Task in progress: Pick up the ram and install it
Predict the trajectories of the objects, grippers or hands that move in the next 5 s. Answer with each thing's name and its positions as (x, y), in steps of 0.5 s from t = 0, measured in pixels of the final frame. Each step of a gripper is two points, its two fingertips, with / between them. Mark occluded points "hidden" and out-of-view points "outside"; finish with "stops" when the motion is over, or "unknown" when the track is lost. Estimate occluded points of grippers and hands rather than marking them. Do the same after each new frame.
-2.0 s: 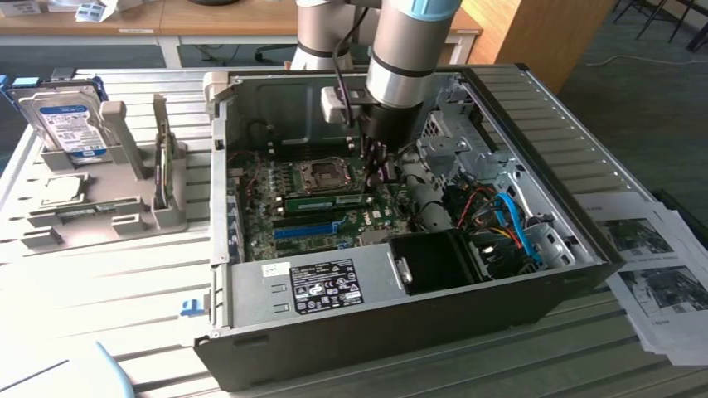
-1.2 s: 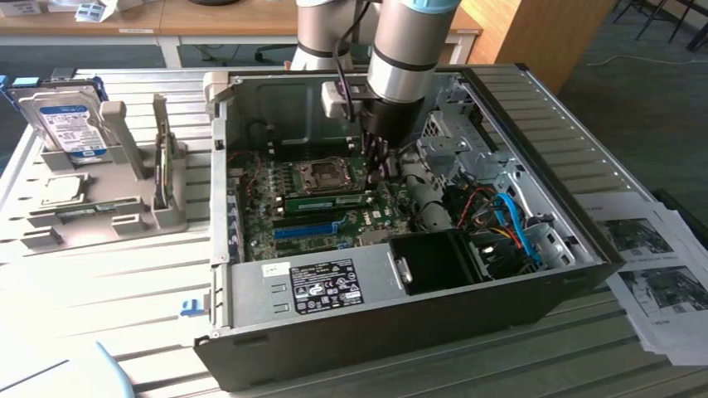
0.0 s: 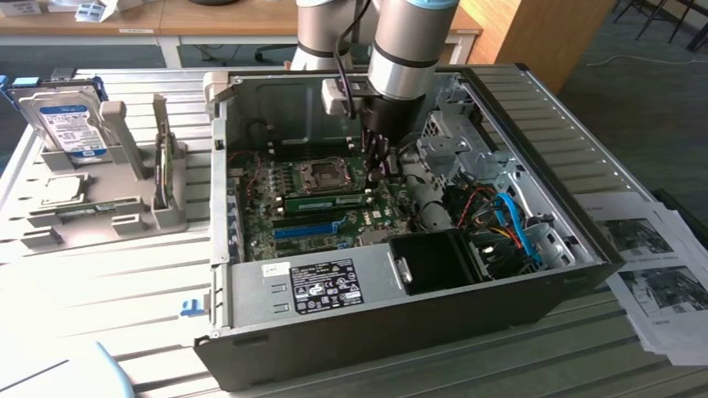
black robot gripper: (367, 185)/(366, 181) (365, 184)/(364, 181) (362, 184)/(360, 180) (356, 184)/(354, 180) (350, 184)/(348, 180) (342, 184)/(341, 180) (335, 184)/(333, 181) (327, 185)/(326, 182) (320, 186)/(319, 183) (315, 187)/(314, 183) (313, 187)/(312, 184)

